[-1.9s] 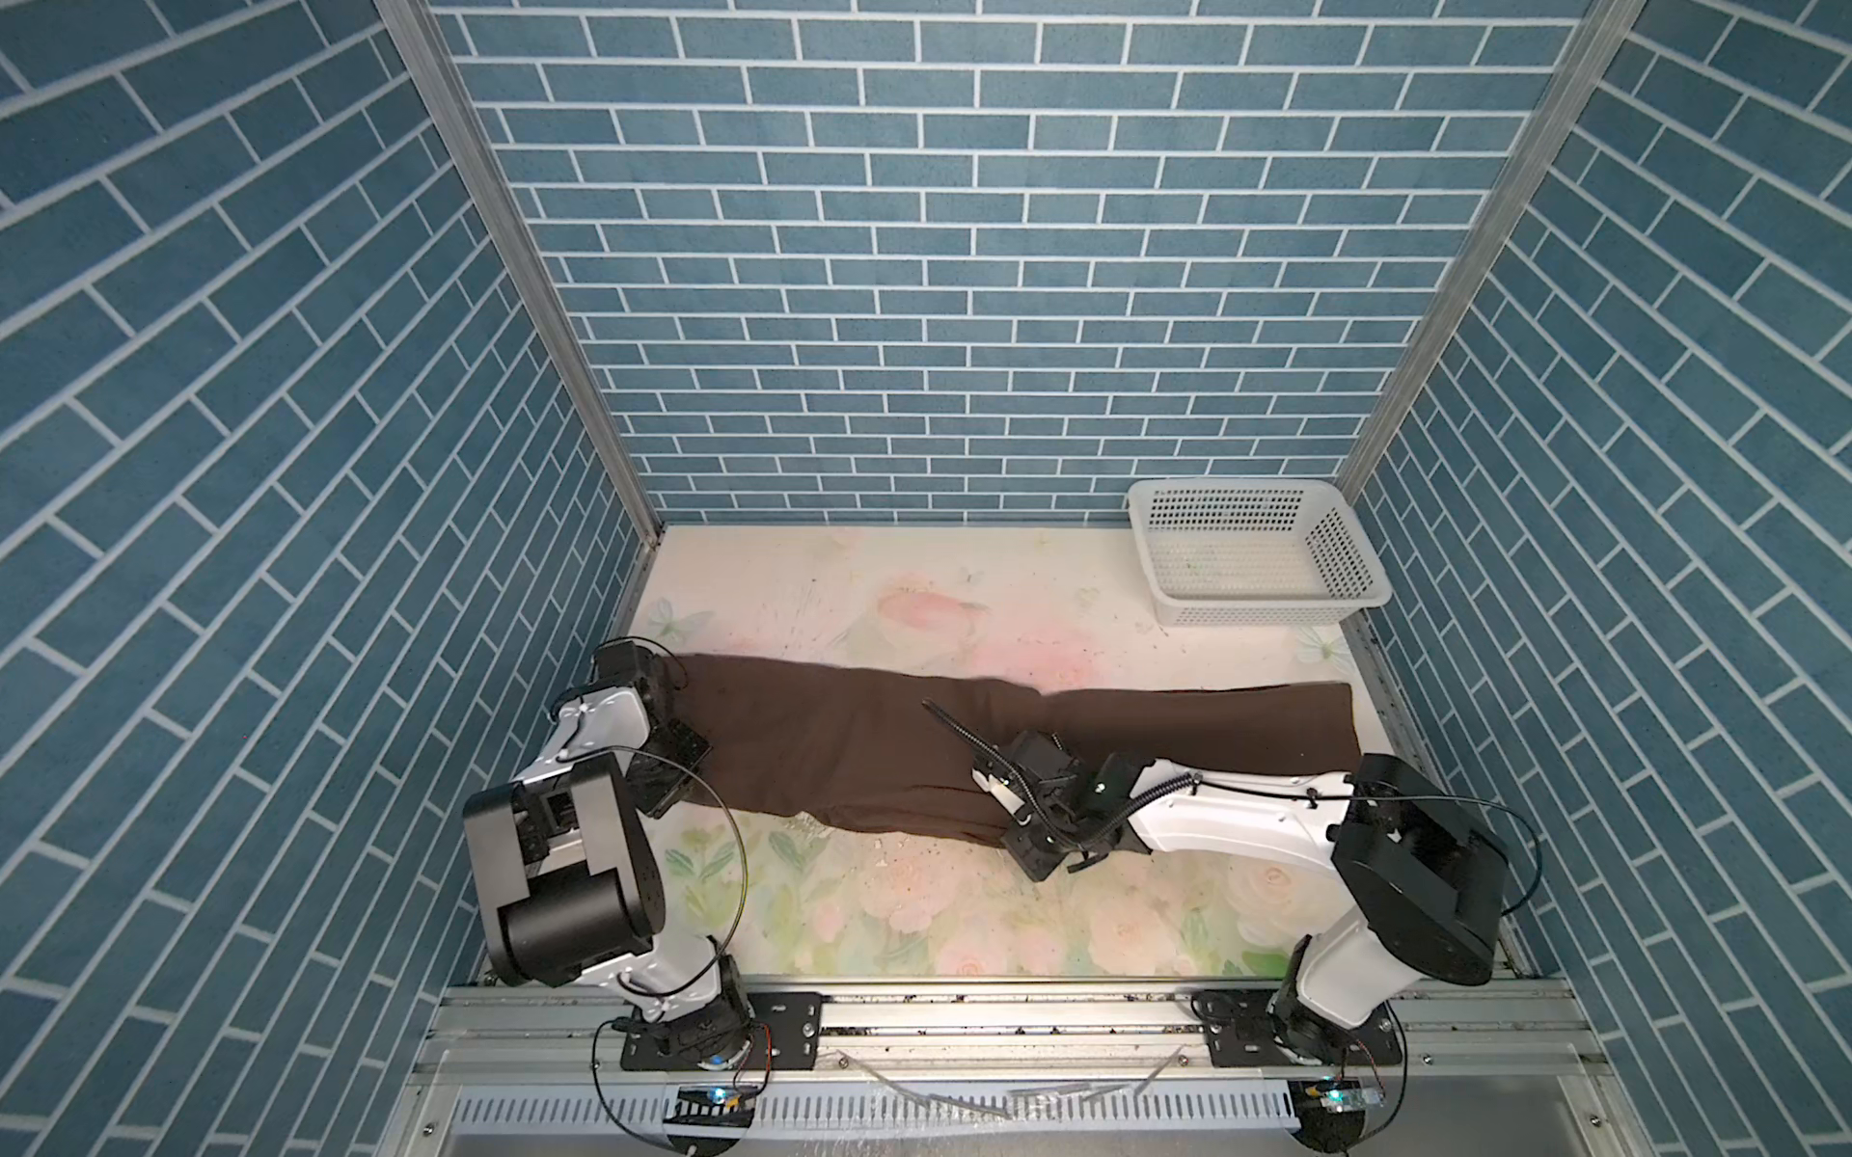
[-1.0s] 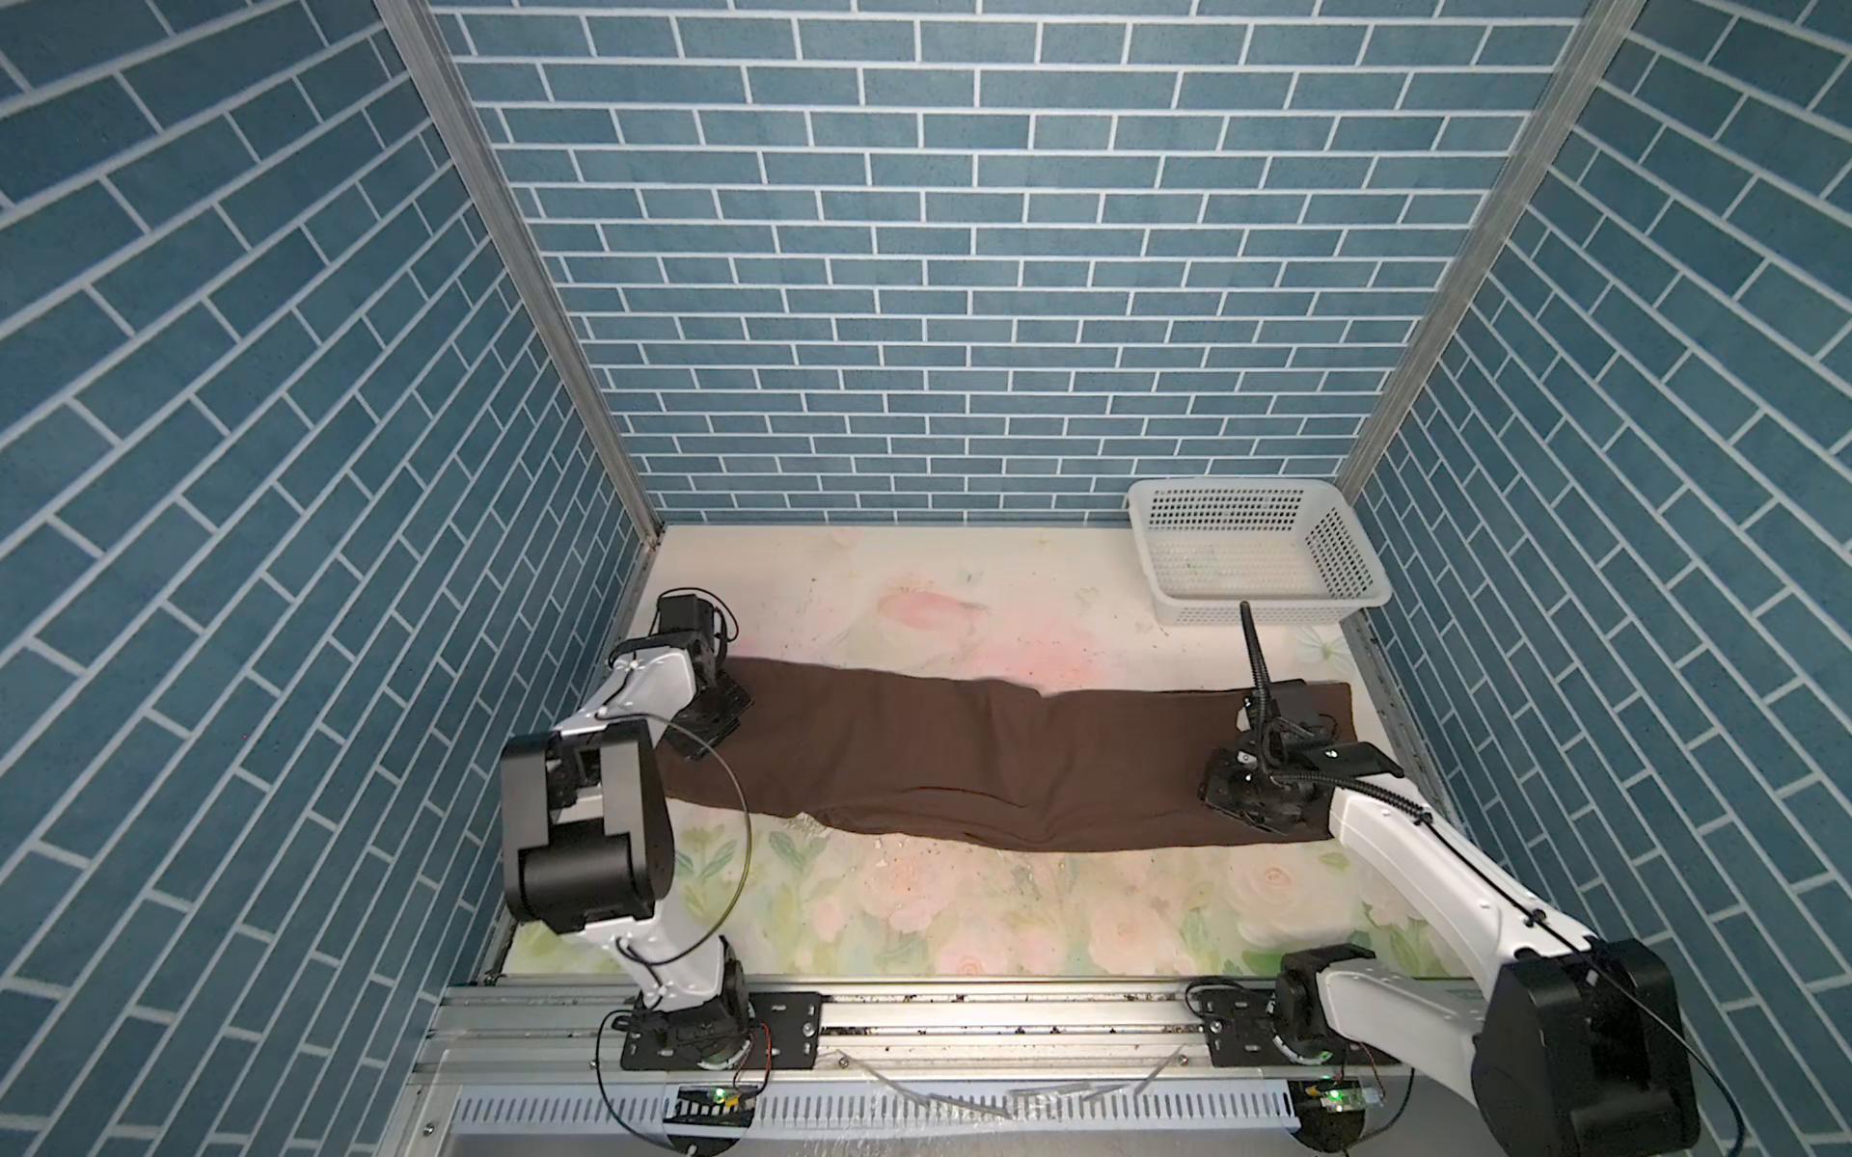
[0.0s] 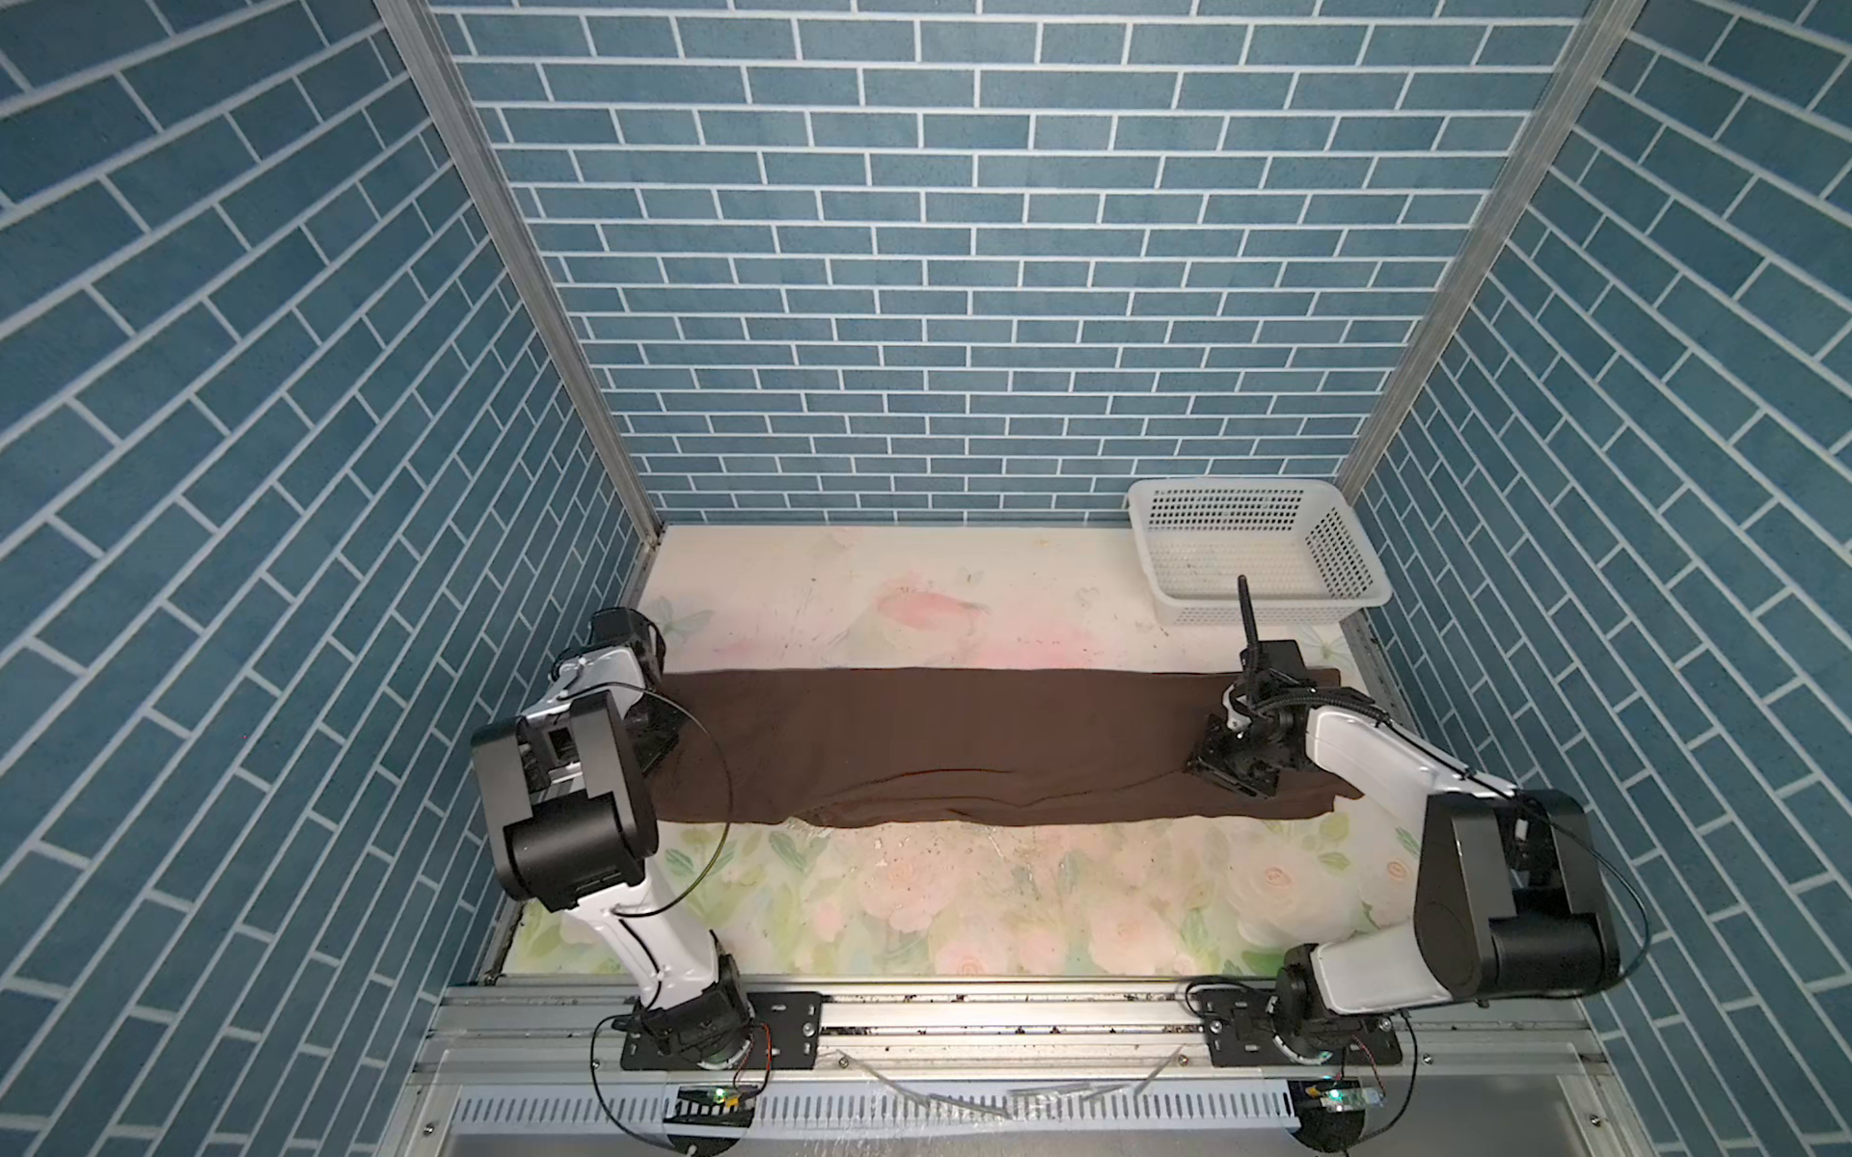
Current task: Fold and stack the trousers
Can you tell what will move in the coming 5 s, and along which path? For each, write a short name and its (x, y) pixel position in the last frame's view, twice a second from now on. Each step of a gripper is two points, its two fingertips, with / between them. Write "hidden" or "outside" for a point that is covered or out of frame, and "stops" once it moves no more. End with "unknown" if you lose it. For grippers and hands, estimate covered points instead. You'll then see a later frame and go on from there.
robot's left gripper: (655, 762)/(655, 761) (846, 610)/(848, 609) (949, 691)/(951, 690) (948, 724)/(949, 724) (951, 714)/(951, 714) stops
robot's right gripper: (1187, 769)/(1206, 779) (1316, 788)/(1345, 821) (1333, 791)/(1357, 825) (1343, 803)/(1365, 832) (1331, 790)/(1351, 818) (1322, 778)/(1322, 778) (1333, 778)/(1345, 796) (1308, 800)/(1321, 822) (1314, 794)/(1314, 795) (1317, 763)/(1327, 770) (1379, 785)/(1386, 790)

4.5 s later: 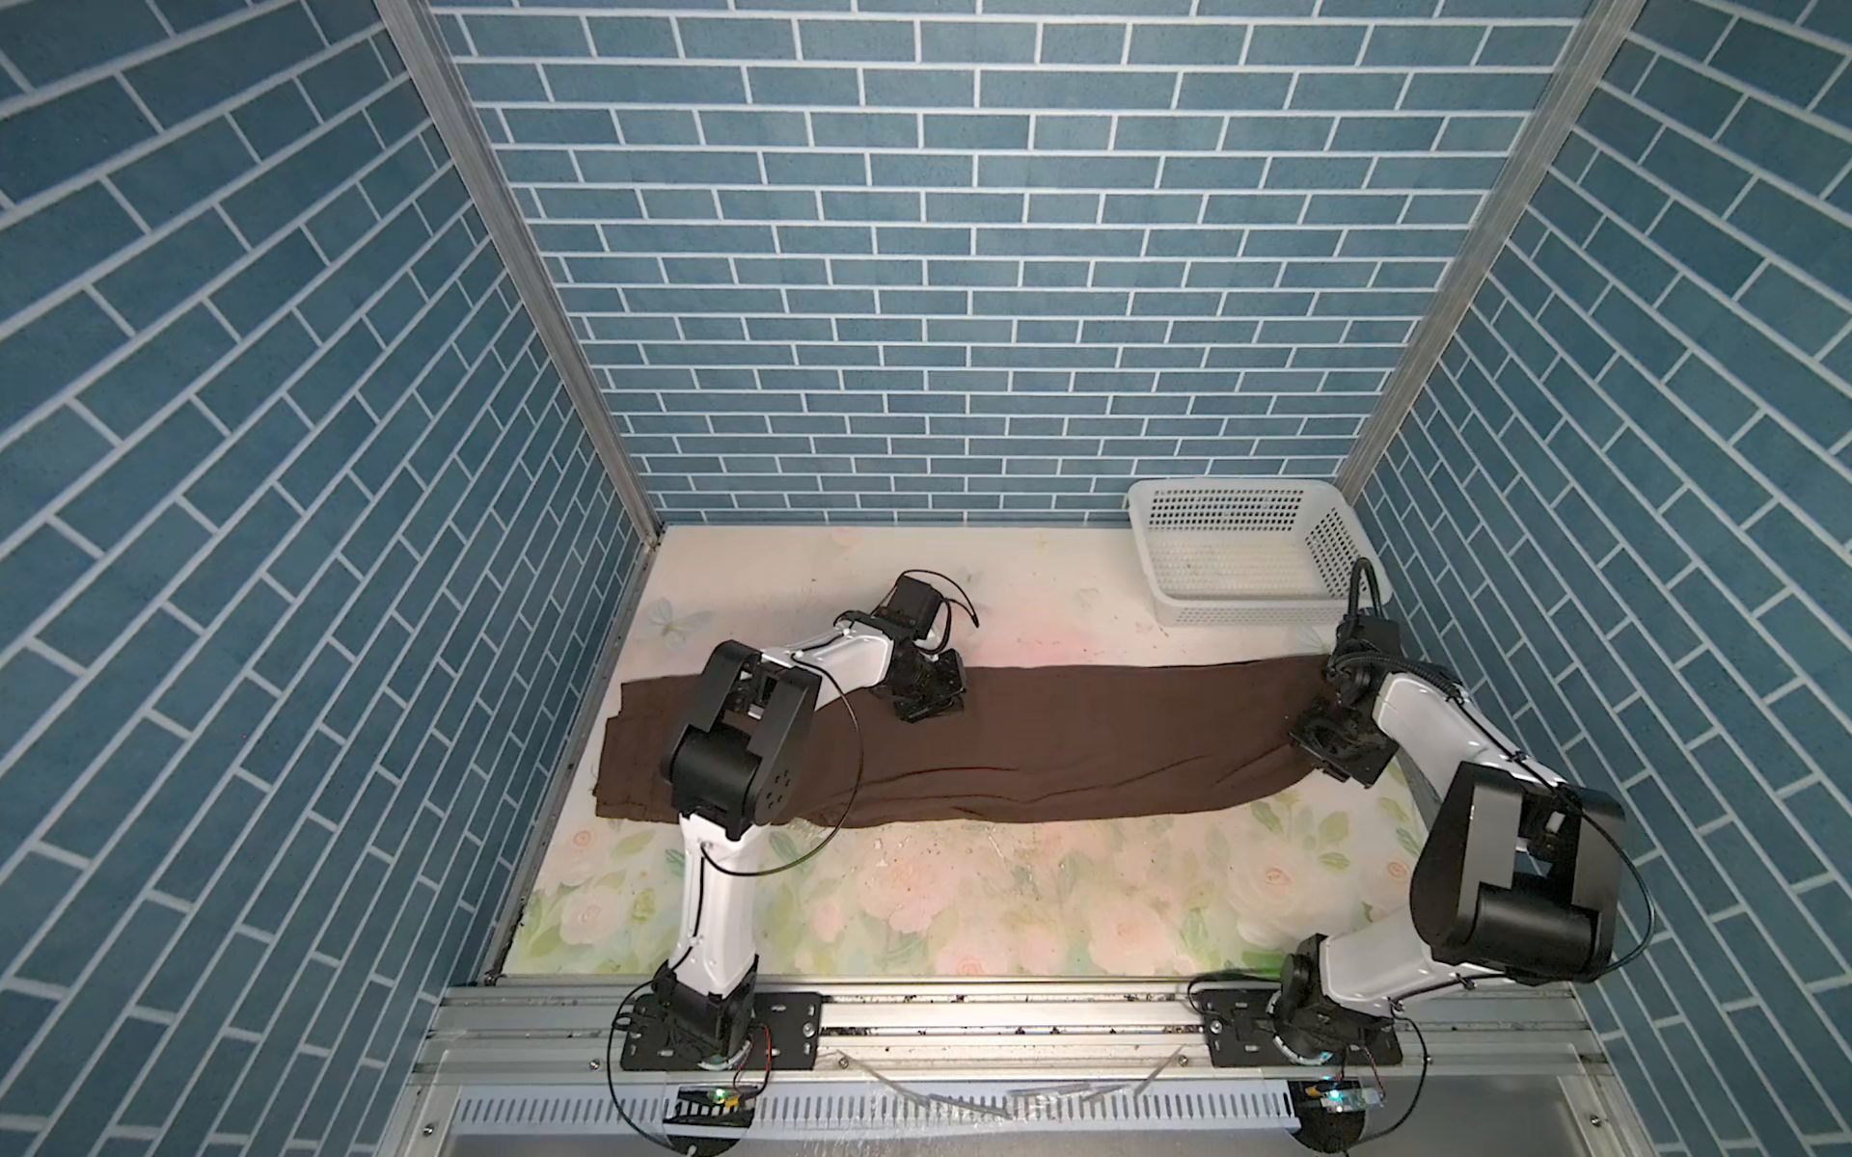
robot's right gripper: (1317, 763)/(1327, 770) (1379, 785)/(1386, 790) (1332, 807)/(1332, 808) (1315, 790)/(1324, 800) (1332, 764)/(1341, 774) (1328, 748)/(1335, 760) (1346, 790)/(1351, 799) (1338, 781)/(1340, 796) (1341, 768)/(1341, 781) (1327, 762)/(1326, 780) (1315, 750)/(1314, 775)

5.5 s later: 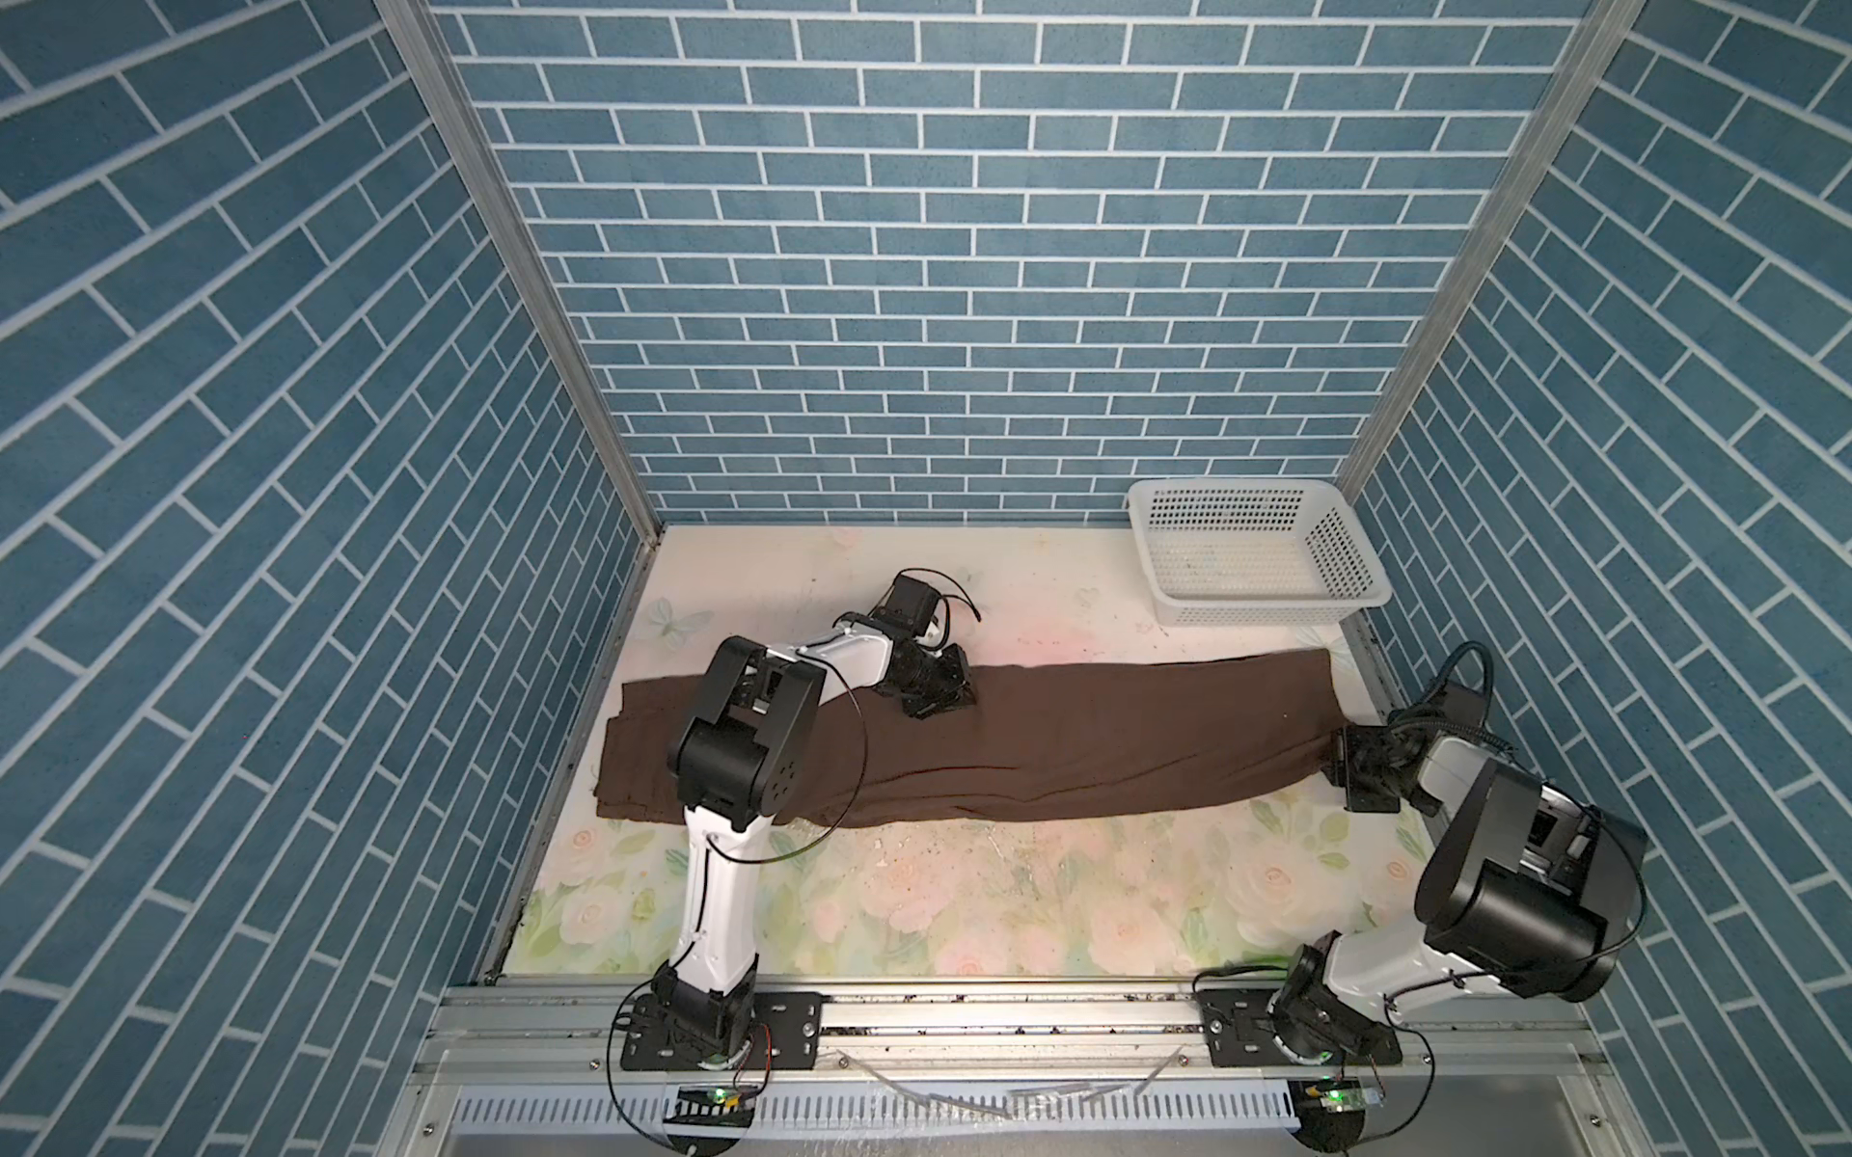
robot's right gripper: (1320, 762)/(1320, 764) (1343, 752)/(1349, 759) (1365, 725)/(1376, 731) (1319, 739)/(1339, 767) (1320, 758)/(1341, 791) (1338, 779)/(1355, 805) (1347, 763)/(1372, 798) (1341, 743)/(1370, 785) (1336, 772)/(1353, 798) (1343, 772)/(1344, 773) (1352, 703)/(1352, 703)

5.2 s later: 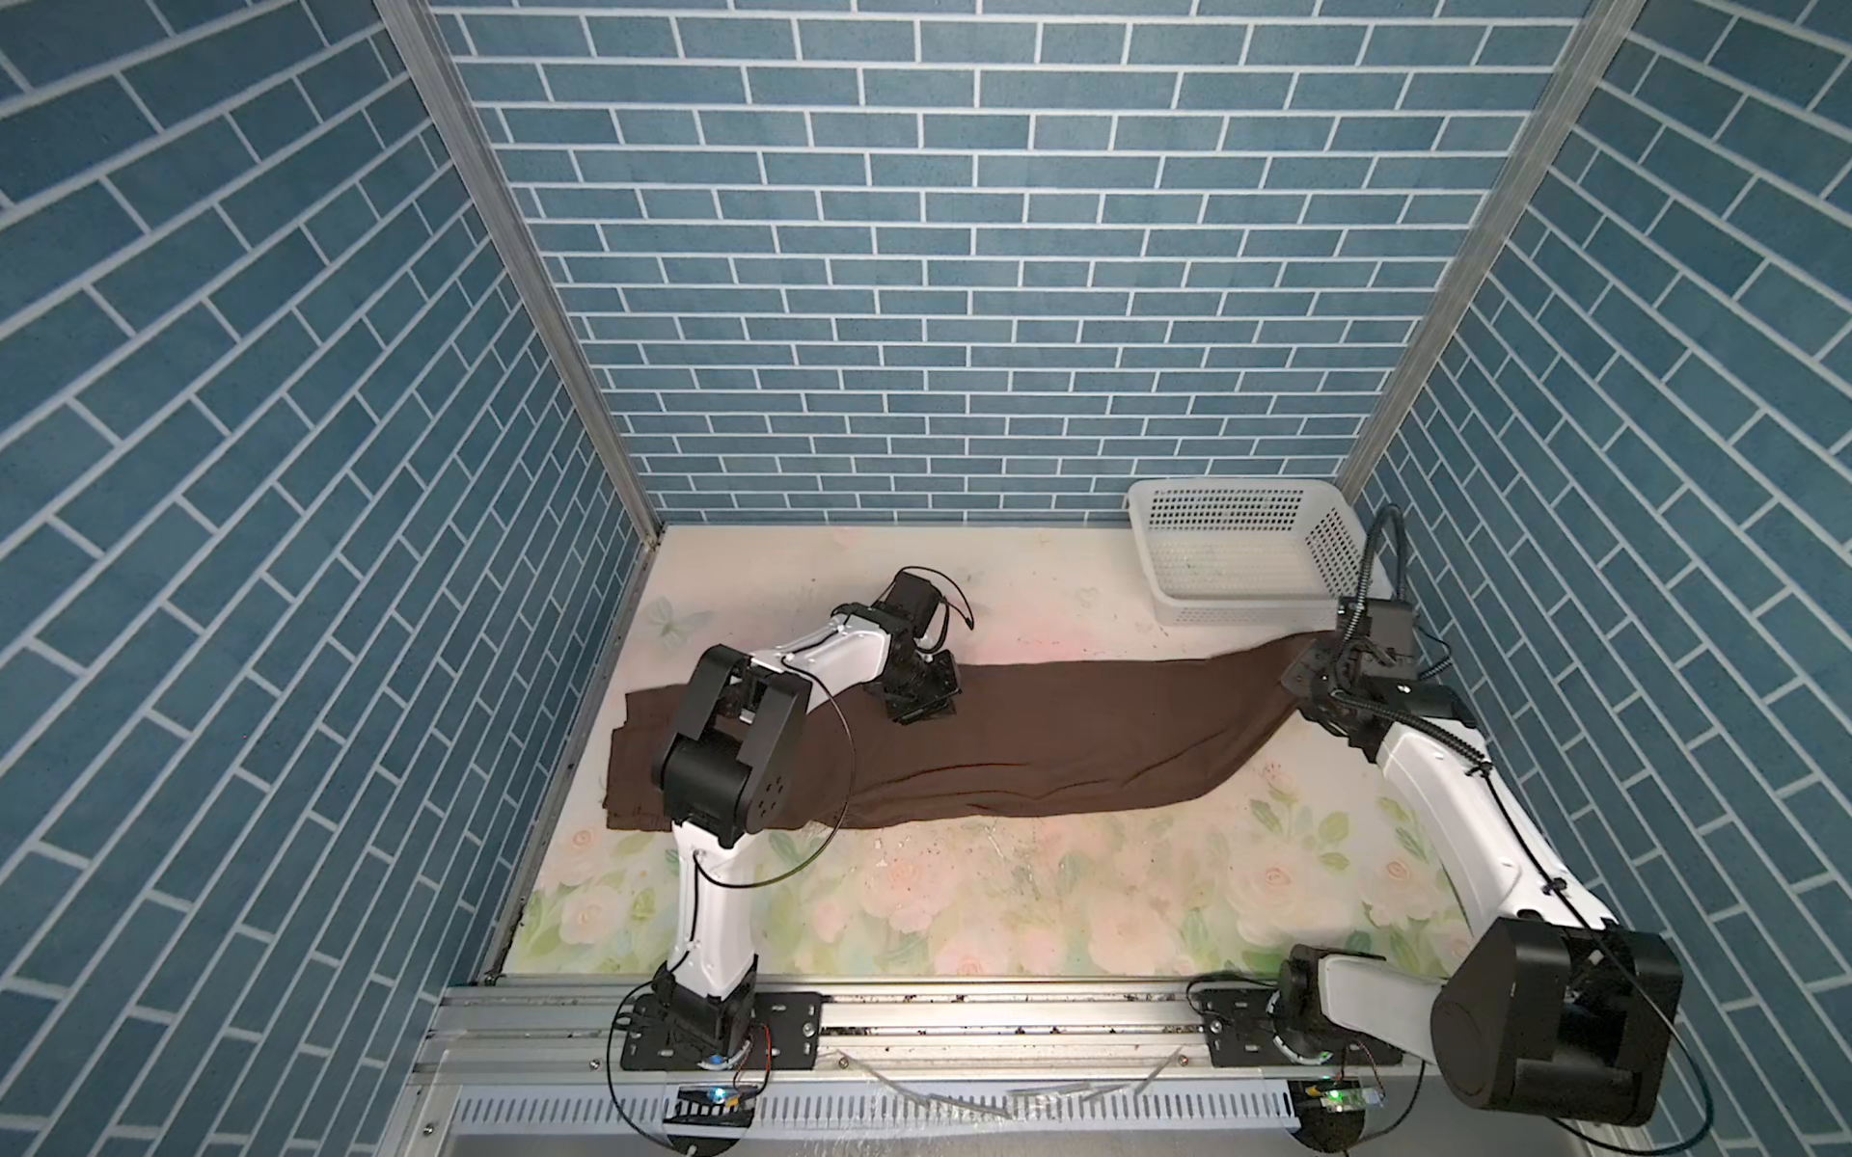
brown trousers: (955, 738) (920, 729) (900, 740) (888, 742) stops
robot's left gripper: (951, 711)/(955, 710) (893, 706)/(896, 704) (859, 747)/(862, 745) (857, 752)/(860, 751) (854, 749)/(872, 737) (844, 700)/(866, 689) (883, 746)/(902, 736) (885, 755)/(902, 746) stops
robot's right gripper: (1315, 679)/(1315, 679) (1042, 639)/(1043, 639) (971, 698)/(971, 698) (925, 764)/(925, 764) (918, 795)/(936, 775) (1113, 676)/(1135, 683) (1103, 737)/(1118, 749) (1093, 716)/(1110, 732) (1109, 717)/(1123, 728) (1074, 703)/(1074, 703) (1105, 725)/(1105, 725)

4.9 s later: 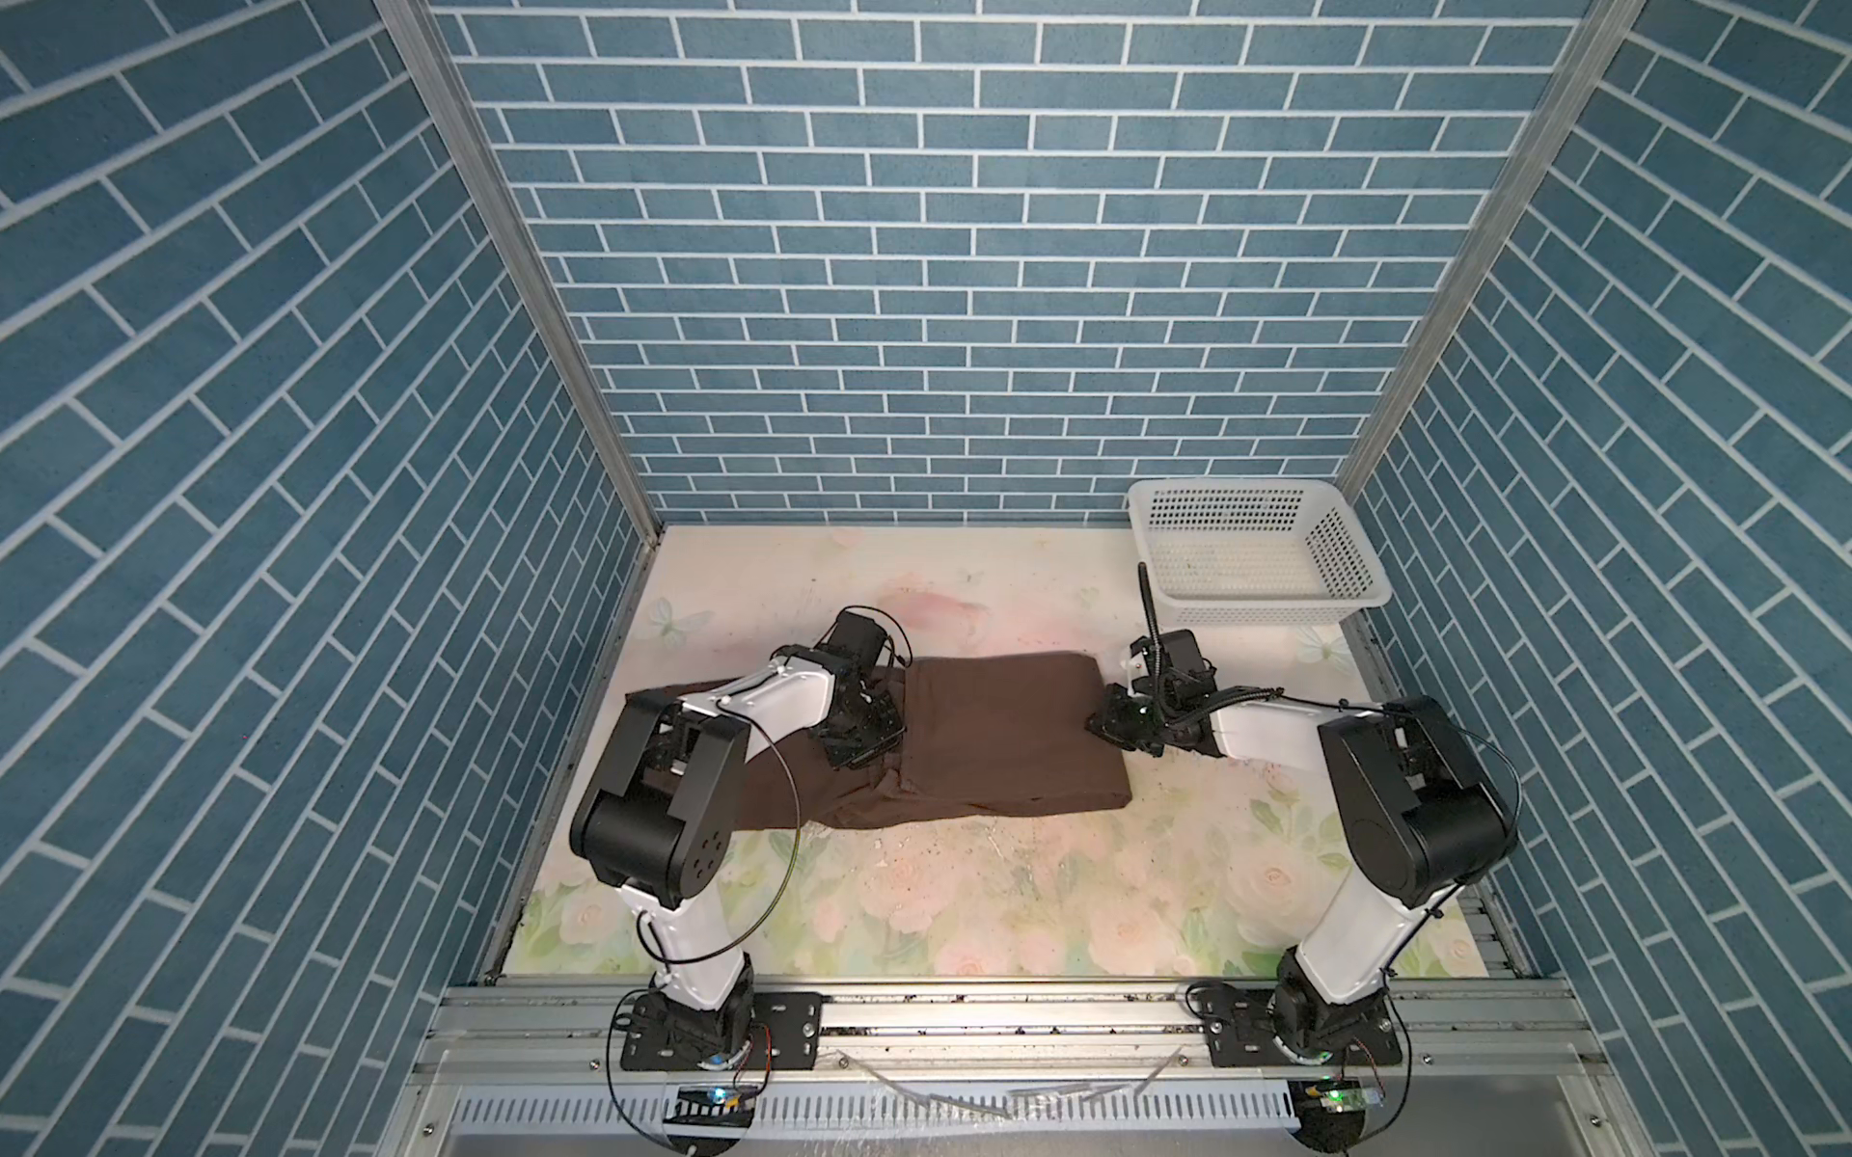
brown trousers: (880, 743) (880, 743) (880, 743) (882, 743) (987, 725) (1027, 706) (978, 714) (946, 720) (928, 729) stops
robot's left gripper: (881, 758)/(895, 750) (884, 756)/(897, 748) (887, 756)/(900, 748) (888, 754)/(896, 749) (867, 716)/(885, 705) (810, 775)/(820, 767) (790, 779)/(800, 772) (742, 787)/(753, 775) (765, 821)/(770, 816) (773, 806)/(778, 800) (757, 794)/(772, 777)
robot's right gripper: (1089, 724)/(1089, 724) (1122, 707)/(1140, 711) (1102, 714)/(1123, 722) (1108, 724)/(1109, 724) (1207, 659)/(1208, 659) (1183, 588)/(1184, 588) (1021, 591)/(1023, 591) (913, 629)/(914, 629) (853, 676)/(854, 675) (788, 701)/(811, 698) (868, 685)/(868, 685)

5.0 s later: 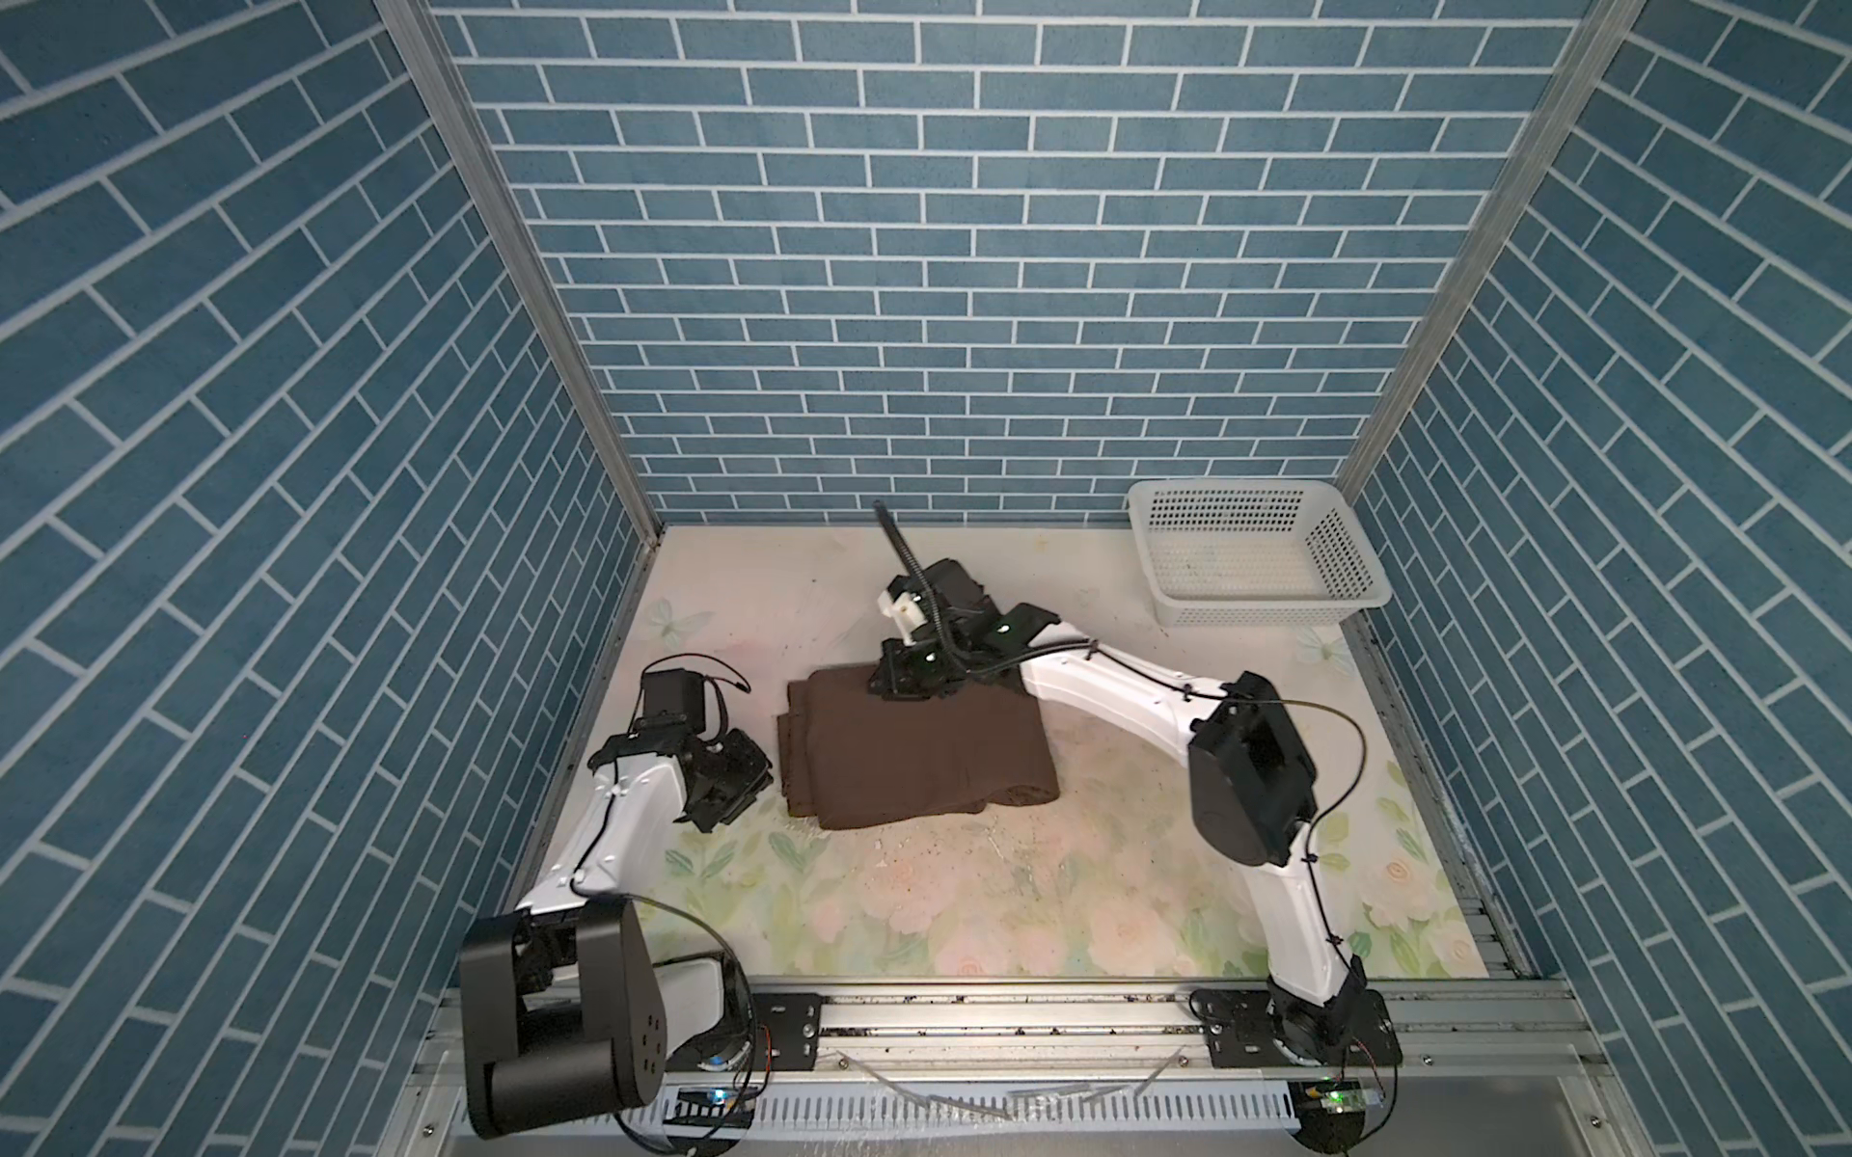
brown trousers: (917, 738) (917, 738) (917, 738) (917, 738) (913, 731) (906, 724) (908, 729) (909, 729) (894, 727) (839, 703) (839, 703)
robot's left gripper: (757, 794)/(772, 778) (811, 745)/(830, 730) (822, 724)/(823, 723) (808, 742)/(828, 729) (823, 744)/(825, 743) (799, 694)/(801, 693) (778, 747)/(808, 727) (824, 761)/(825, 760) (825, 783)/(825, 783) (743, 670)/(759, 654) (838, 751)/(876, 729)
robot's right gripper: (867, 685)/(868, 685) (1014, 732)/(1015, 732) (1028, 728)/(1028, 728) (1031, 726)/(1031, 726) (1027, 726)/(1028, 726) (1038, 731)/(1038, 731) (1036, 730)/(1037, 730) (989, 733)/(989, 733) (998, 765)/(998, 765) (906, 714)/(906, 714) (1064, 601)/(1064, 601)

